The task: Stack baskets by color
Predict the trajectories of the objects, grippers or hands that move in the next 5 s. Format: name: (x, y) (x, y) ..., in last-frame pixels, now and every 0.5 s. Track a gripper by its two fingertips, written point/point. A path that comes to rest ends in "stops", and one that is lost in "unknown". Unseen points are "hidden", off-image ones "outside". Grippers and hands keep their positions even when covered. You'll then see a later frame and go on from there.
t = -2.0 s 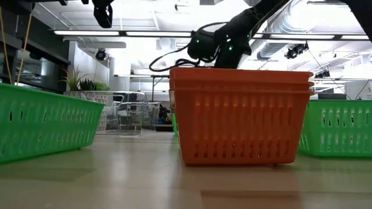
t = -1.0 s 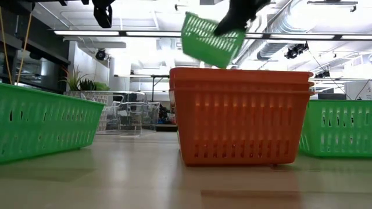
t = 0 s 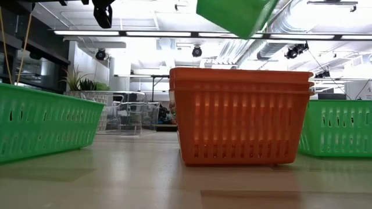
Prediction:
green plastic basket: (239, 3) (289, 48) (310, 61) (328, 74) (333, 84) (339, 92) (343, 117) (344, 122) stops
robot's right gripper: outside (296, 37)/(296, 37) (349, 60)/(349, 60) (364, 71)/(364, 71) (361, 78)/(361, 78) (366, 79)/(361, 79) outside/(342, 56) (338, 37)/(330, 50) outside/(261, 17) outside/(256, 14) outside/(256, 12)

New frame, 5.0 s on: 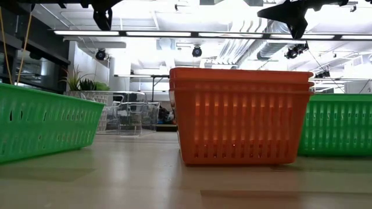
green plastic basket: (34, 122) (34, 122) (33, 123) (32, 124) (38, 123) (56, 109) (115, 37) (176, 12) (239, 18) (302, 24) (309, 43)
stack of orange baskets: (240, 116) (240, 116) (240, 116) (240, 116) (240, 116) (240, 116) (240, 116) (240, 116) (240, 116) (240, 116) (233, 115)
robot's left gripper: outside (158, 12)/outside (133, 50)/(143, 32) (69, 110)/(88, 101) (71, 122)/(93, 114) (94, 118)/(95, 117) (138, 34)/(138, 34) outside outside outside (333, 34)/(333, 34)
robot's right gripper: outside/(256, 12) outside/(256, 12) outside/(256, 13) outside/(257, 15) outside/(257, 17) outside/(256, 13) outside outside outside outside outside

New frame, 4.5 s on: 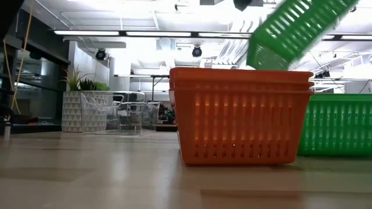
green plastic basket: (344, 122) (338, 123) (332, 123) stops
green plastic basket: (344, 128) (338, 127) (332, 127) stops
green plastic basket: (302, 24) (309, 43) (316, 62) (323, 87) (329, 111) (330, 119) stops
stack of orange baskets: (240, 116) (233, 115) (225, 115) (222, 115) stops
robot's left gripper: outside (333, 34)/(333, 34) (329, 54)/(332, 53) (316, 58)/(329, 56) (306, 31)/(323, 17) outside outside outside outside outside outside

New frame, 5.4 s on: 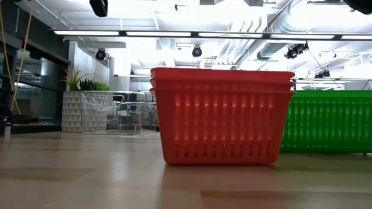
green plastic basket: (330, 123) (330, 123) (330, 123) (316, 123) (313, 123) stops
green plastic basket: (330, 127) (330, 127) (330, 127) (316, 127) (313, 127) stops
green plastic basket: (330, 119) (330, 119) (330, 119) (316, 119) (313, 119) stops
stack of orange baskets: (222, 115) (222, 115) (222, 115) (208, 115) (204, 115) stops
clear plastic bin: hidden hidden hidden (371, 38) (342, 36) (305, 33) (269, 30) (267, 41) (272, 65) (278, 82) (277, 74)
robot's right gripper: outside outside outside outside outside outside outside (231, 33)/(231, 33) (237, 59)/(237, 59) (242, 75)/(242, 75) (237, 78)/(237, 78)

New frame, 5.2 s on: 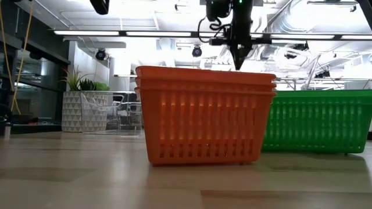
clear plastic bin: (277, 70) (279, 65) (281, 74) (282, 83) (282, 103) stops
robot's left gripper: outside outside outside outside outside outside outside outside outside (154, 5)/outside (157, 82)/(170, 76)
robot's right gripper: (237, 70)/(237, 70) (239, 66)/(239, 66) (245, 79)/(245, 79) (244, 93)/(244, 93) (241, 93)/(249, 91) (244, 66)/(255, 63) (243, 37)/(252, 49) outside/(250, 17) outside/(247, 9) outside/(245, 4) outside/(246, 7)

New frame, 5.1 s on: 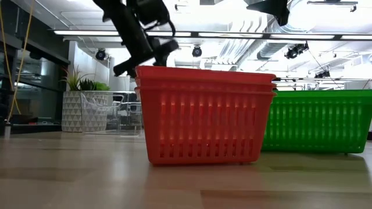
clear plastic bin: (115, 113) (115, 113) (117, 112) (138, 93) (184, 39) (246, 38) (247, 53) (245, 54) (242, 46) (245, 55) (246, 60)
robot's left gripper: (153, 89)/(167, 84) (145, 110)/(160, 108) (150, 120)/(152, 120) (165, 75)/(165, 75) (203, 10)/(203, 10) (257, 3)/(257, 3) (266, 25)/(266, 25) (249, 41)/(249, 41) (254, 12)/(254, 11) (265, 31)/(265, 31) (252, 51)/(252, 51)
robot's right gripper: outside/(246, 7) outside/(246, 8) outside/(246, 8) outside outside outside stops

